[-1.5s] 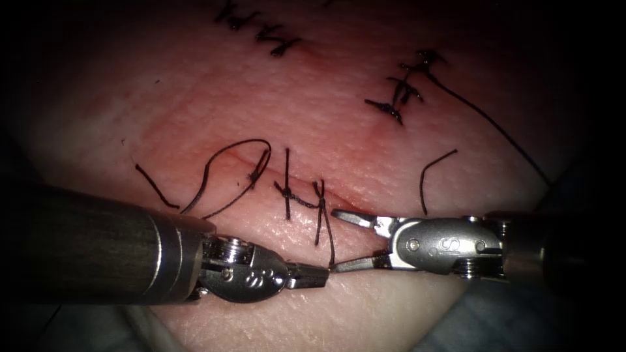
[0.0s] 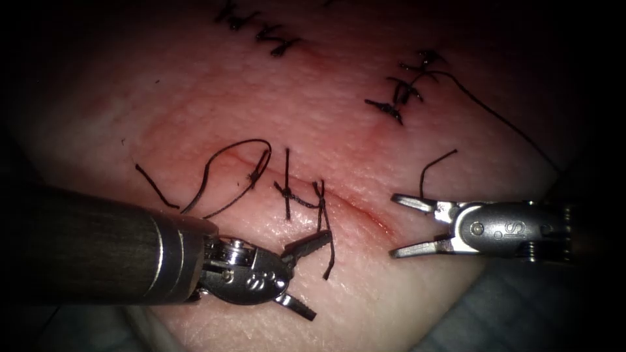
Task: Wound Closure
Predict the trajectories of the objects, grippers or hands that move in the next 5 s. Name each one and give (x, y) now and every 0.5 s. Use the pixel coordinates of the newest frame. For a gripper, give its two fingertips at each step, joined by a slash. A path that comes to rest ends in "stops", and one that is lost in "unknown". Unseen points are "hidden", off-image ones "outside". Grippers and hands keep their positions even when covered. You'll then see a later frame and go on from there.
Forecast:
long black suture thread: (485, 109) (484, 109) (484, 110) (483, 111) (482, 113) (481, 111) (480, 110) (463, 112) (454, 112) (443, 115) (437, 119)
left gripper: (330, 236)/(314, 317) (337, 245)/(322, 311) (344, 254)/(329, 306) (349, 266)/(338, 295) (351, 267)/(346, 281) (343, 265)/(339, 278) (341, 258)/(336, 272) (343, 258)/(339, 272) stops
right gripper: (392, 198)/(390, 254) (393, 200)/(391, 256) (393, 202)/(392, 258) (393, 205)/(391, 260) (392, 209)/(391, 263) (385, 208)/(384, 262) (377, 192)/(372, 244) (336, 195)/(334, 247) (308, 191)/(310, 243) (289, 192)/(293, 242) (275, 191)/(282, 240)

